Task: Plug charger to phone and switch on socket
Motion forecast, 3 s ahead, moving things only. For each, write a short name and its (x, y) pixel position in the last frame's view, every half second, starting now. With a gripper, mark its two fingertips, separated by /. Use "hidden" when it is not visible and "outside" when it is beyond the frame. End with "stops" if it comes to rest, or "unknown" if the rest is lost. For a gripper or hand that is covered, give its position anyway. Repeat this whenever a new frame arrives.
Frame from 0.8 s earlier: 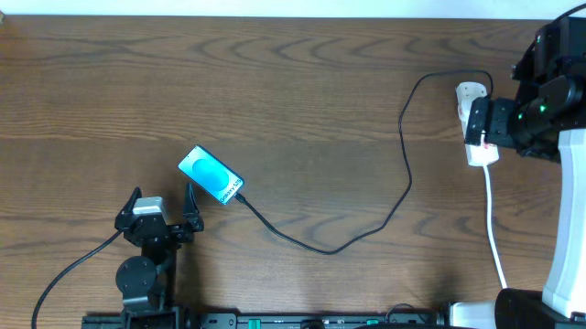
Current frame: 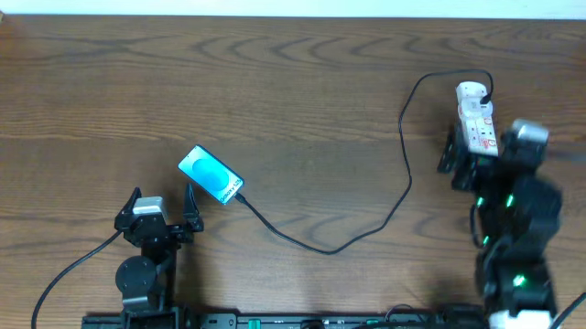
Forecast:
robot's right gripper: (453, 125)/(507, 134) (425, 179)/(477, 178) (413, 190)/(464, 184) stops

